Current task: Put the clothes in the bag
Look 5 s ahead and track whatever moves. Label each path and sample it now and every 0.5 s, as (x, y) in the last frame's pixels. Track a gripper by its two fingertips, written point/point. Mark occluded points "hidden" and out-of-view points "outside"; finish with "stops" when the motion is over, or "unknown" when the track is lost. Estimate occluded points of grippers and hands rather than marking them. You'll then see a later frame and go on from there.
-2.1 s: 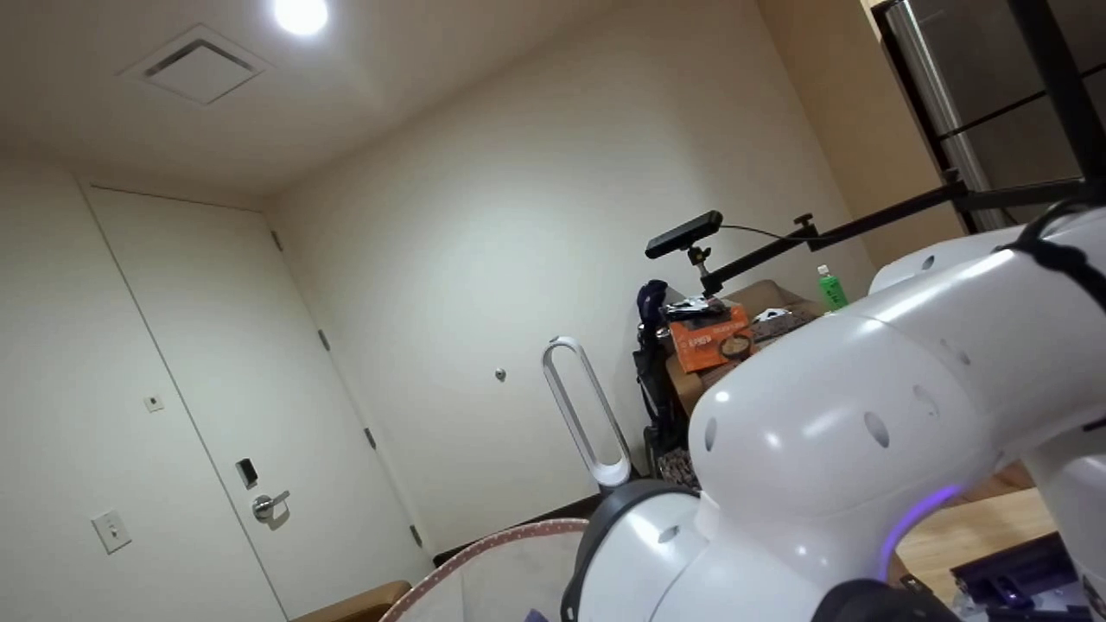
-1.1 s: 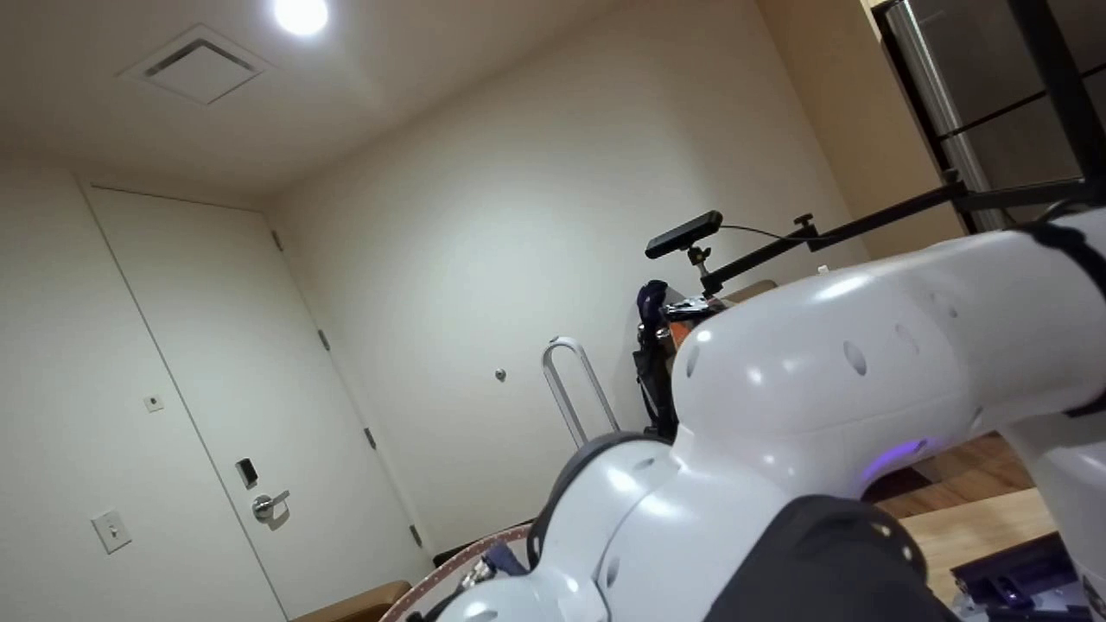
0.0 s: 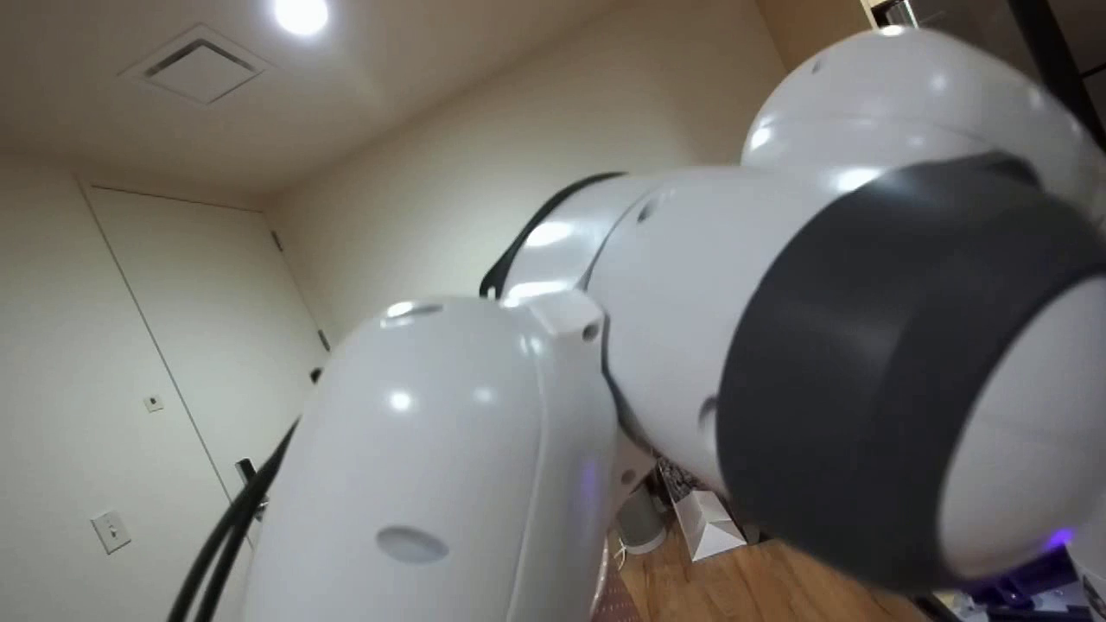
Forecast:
plaid shirt: hidden hidden hidden hidden hidden (270, 613) (321, 568) (307, 554) (392, 487) (462, 460) (491, 517)
dark navy garment: hidden hidden hidden hidden hidden (320, 610) (401, 577) (393, 563) (471, 502) (541, 479) (584, 537)
gripper: outside outside outside outside outside outside (366, 513)/(354, 515) (348, 497)/(335, 499) (341, 313)/(331, 311) (491, 286)/(486, 284) (451, 420)/(444, 417)

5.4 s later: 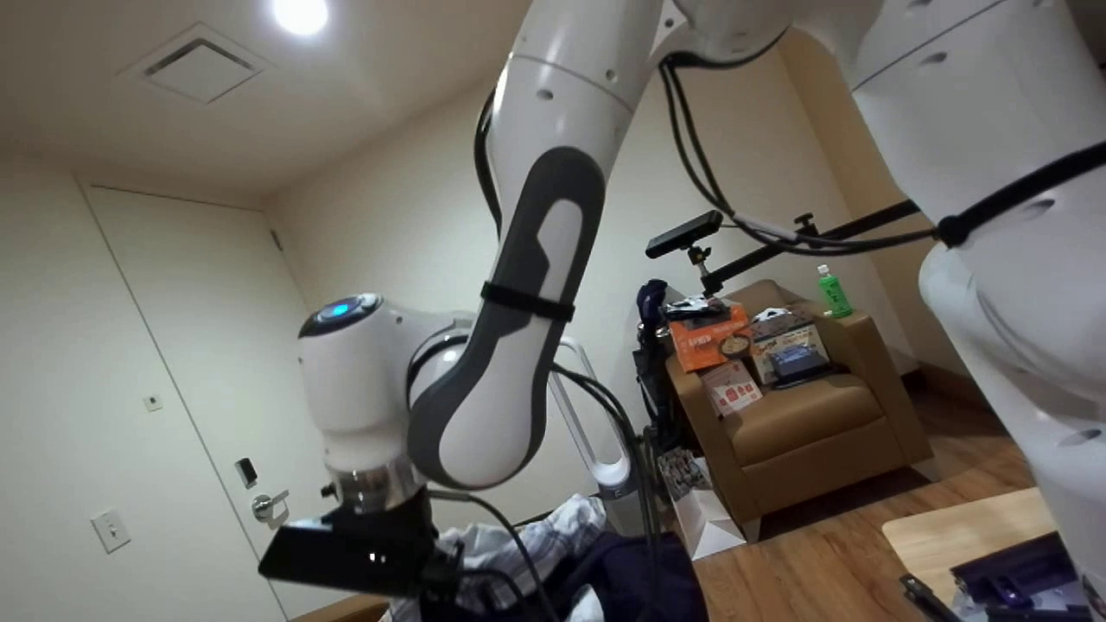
plaid shirt: (513, 563) (559, 568) (572, 598) (588, 610) (588, 610) (588, 610) (588, 610) (588, 610) hidden hidden hidden
dark navy garment: (619, 584) (635, 584) (641, 584) (638, 584) stops
gripper: (420, 602)/(412, 600) outside outside (475, 592)/(424, 578) (465, 601)/(398, 593) (518, 608)/outside (546, 591)/outside outside outside outside outside

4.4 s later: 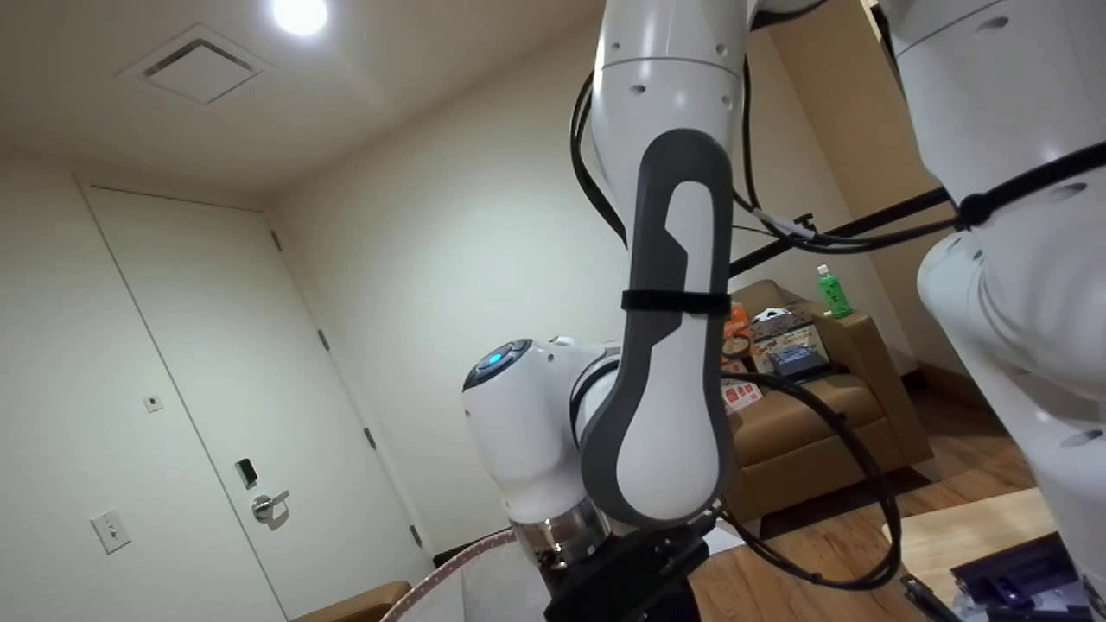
dark navy garment: (638, 584) (634, 587) (611, 571) (594, 557) (579, 544) (574, 575) hidden hidden hidden (575, 617) (575, 617)
gripper: outside outside (562, 576)/(556, 577) (516, 448)/(511, 447) (511, 428)/(506, 426) (489, 611)/(485, 610) outside outside outside (549, 556)/(504, 620) (528, 551)/(485, 617)

